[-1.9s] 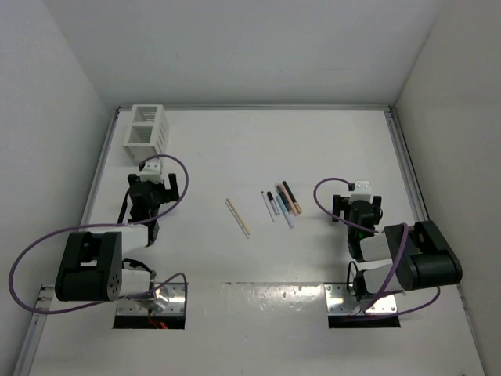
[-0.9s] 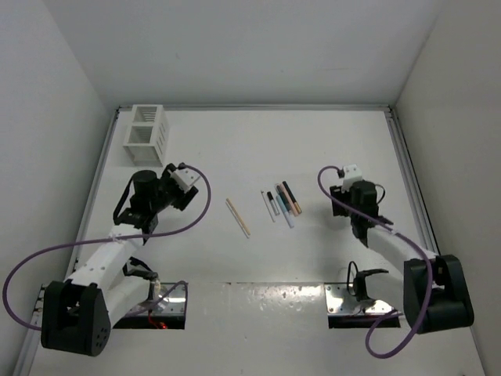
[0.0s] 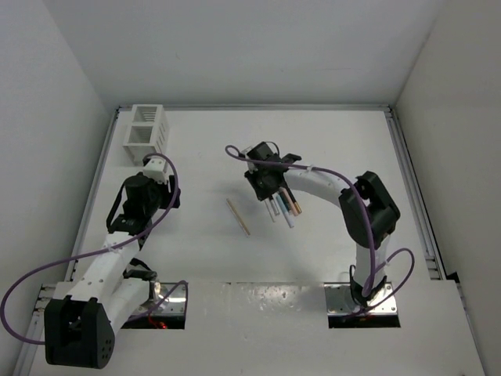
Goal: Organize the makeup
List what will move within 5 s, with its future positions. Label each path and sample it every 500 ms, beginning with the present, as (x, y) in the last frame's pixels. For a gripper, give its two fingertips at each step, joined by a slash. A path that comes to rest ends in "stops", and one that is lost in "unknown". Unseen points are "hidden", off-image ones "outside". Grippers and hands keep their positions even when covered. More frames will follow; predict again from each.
beige tube with black cap: (292, 197) (292, 197) (292, 197) (294, 198) (285, 174) (256, 159) (227, 166) (222, 167) (196, 136) (149, 97) hidden
robot's left gripper: (160, 186)/(179, 188) (161, 186)/(180, 189) (162, 187)/(180, 189) (161, 187)/(180, 190) (172, 184)/(188, 191) (212, 159)/(224, 175) (216, 154)/(226, 169) (217, 153)/(221, 158) (210, 150)/(212, 151) (145, 83)/(148, 84) (140, 88)/(142, 88)
robot's right gripper: (261, 196)/(264, 195) (298, 188)/(300, 187) (295, 197)/(298, 196) (296, 202)/(299, 201) (304, 199)/(305, 198) (252, 163)/(253, 162) (228, 171)/(229, 169) (223, 173)/(223, 172) (217, 179)/(228, 156) (243, 166)/(259, 151) (260, 164)/(278, 153)

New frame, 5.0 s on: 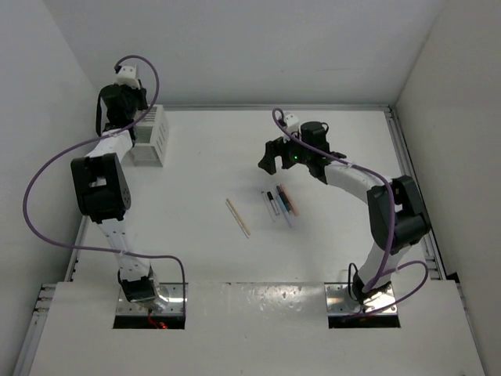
pink makeup tube: (290, 200) (290, 200) (290, 200) (290, 200) (290, 199) (277, 177) (239, 154) (216, 152) (190, 123) hidden (149, 119)
robot's left gripper: (140, 88)/(142, 88) (132, 101)/(149, 102) (126, 81)/(146, 89) (159, 143)/(175, 153) (157, 145)/(173, 155) (166, 144)/(182, 155) (203, 135)/(213, 148) (210, 133)/(216, 140) (204, 123)/(205, 124) (146, 72)/(149, 73) (144, 90)/(147, 91)
robot's right gripper: (260, 164)/(278, 153) (271, 170)/(290, 162) (295, 178)/(299, 177) (295, 203)/(301, 201) (294, 211)/(300, 209) (299, 200)/(299, 200) (239, 159)/(239, 159) (219, 159)/(219, 159) (211, 165)/(225, 149) (271, 159)/(293, 152) (291, 181)/(303, 178)

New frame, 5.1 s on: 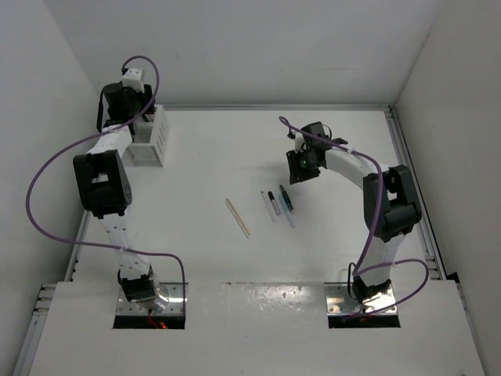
dark green makeup pen: (287, 198) (289, 198) (269, 179) (242, 155) (218, 135) (181, 120) (141, 104) (144, 115) stops
robot's left gripper: (139, 95)/(152, 98) (133, 92)/(151, 96) (144, 98)/(161, 104) (206, 115)/(215, 124) (221, 121)/(227, 126) (212, 115)/(214, 116) (138, 84)/(143, 85) (142, 97)/(151, 99) (145, 92)/(158, 99) (206, 168)/(214, 171) (210, 177)/(219, 181)
robot's right gripper: (292, 182)/(300, 180) (290, 197)/(296, 195) (295, 206)/(297, 205) (272, 157)/(274, 156) (222, 144)/(224, 142) (216, 153)/(233, 140) (242, 162)/(261, 151) (250, 165)/(269, 155) (262, 173)/(284, 163) (288, 196)/(298, 192) (292, 222)/(301, 220)

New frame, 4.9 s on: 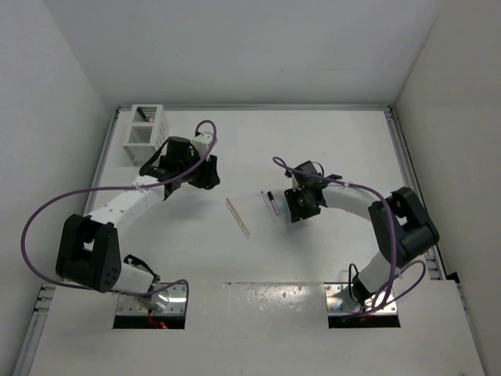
light blue and lilac tube: (287, 211) (279, 218) (279, 223) (286, 223) hidden (234, 167) (227, 167) (211, 155) hidden (146, 114) (147, 118)
thin white makeup brush: (268, 206) (258, 203) (252, 201) stops
robot's left gripper: (210, 176)/(219, 180) (209, 179)/(218, 182) (208, 178)/(218, 183) (206, 176)/(215, 180) (207, 174)/(216, 179) (222, 163)/(231, 172) (219, 151)/(227, 157) (214, 143)/(216, 144) (158, 86)/(162, 87) (142, 94)/(145, 95) (137, 92)/(157, 96)
robot's right gripper: (293, 220)/(302, 218) (291, 220)/(302, 217) (277, 220)/(286, 208) (295, 237)/(296, 234) (296, 233)/(296, 232) (250, 185)/(251, 184) (231, 181)/(232, 180) (224, 181)/(231, 174) (239, 167)/(258, 156) (250, 157)/(269, 149) (261, 162)/(282, 156)

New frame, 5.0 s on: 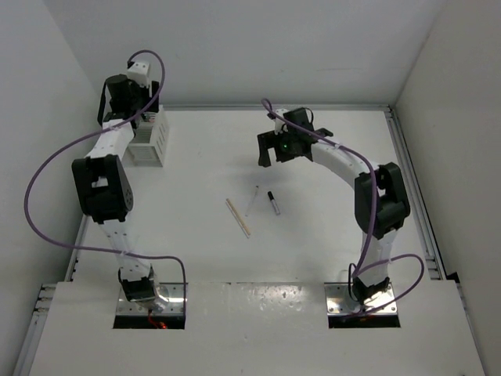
white makeup pencil: (237, 219) (237, 219) (237, 219) (234, 220) (227, 224) (217, 225) (197, 217) (172, 162) (143, 127) (134, 128) (138, 134)
robot's left gripper: (137, 92)/(157, 96) (202, 157)/(216, 161) (218, 197)/(228, 200) (225, 205)/(235, 207) (228, 207)/(233, 208) (226, 206)/(226, 206) (204, 199)/(204, 199) (201, 144)/(201, 144) (116, 84)/(116, 84) (124, 91)/(124, 91) (131, 108)/(136, 107)
robot's right gripper: (261, 162)/(282, 156) (280, 189)/(303, 183) (291, 206)/(313, 202) (297, 213)/(319, 208) (302, 215)/(324, 210) (303, 214)/(326, 209) (300, 212)/(322, 206) (288, 204)/(308, 196) (270, 179)/(289, 170) (266, 170)/(285, 161) (270, 172)/(290, 162)

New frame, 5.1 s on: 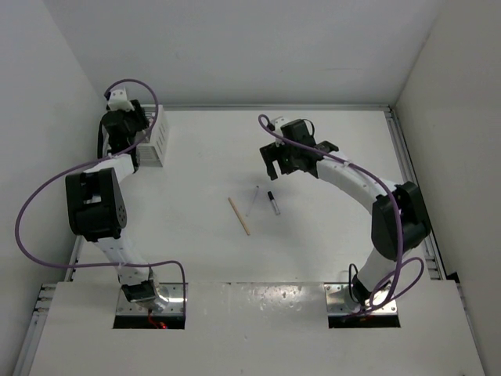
gold makeup pencil: (239, 216) (239, 216) (239, 216) (237, 217) (226, 216) (215, 194) hidden (134, 126) (138, 132) stops
robot's left gripper: (128, 109)/(141, 108) (127, 103)/(144, 102) (214, 161)/(228, 165) (224, 200)/(239, 202) (233, 200)/(233, 200) (219, 169)/(219, 169) (112, 68)/(112, 68) (124, 96)/(124, 96) (127, 109)/(138, 106) (166, 100)/(177, 103) (242, 186)/(252, 197)
robot's right gripper: (270, 172)/(291, 162) (275, 181)/(295, 174) (283, 200)/(302, 194) (294, 216)/(312, 211) (299, 218)/(319, 213) (293, 212)/(311, 207) (279, 201)/(297, 194) (271, 185)/(288, 179) (272, 188)/(290, 181) (279, 197)/(297, 190) (298, 213)/(317, 208)

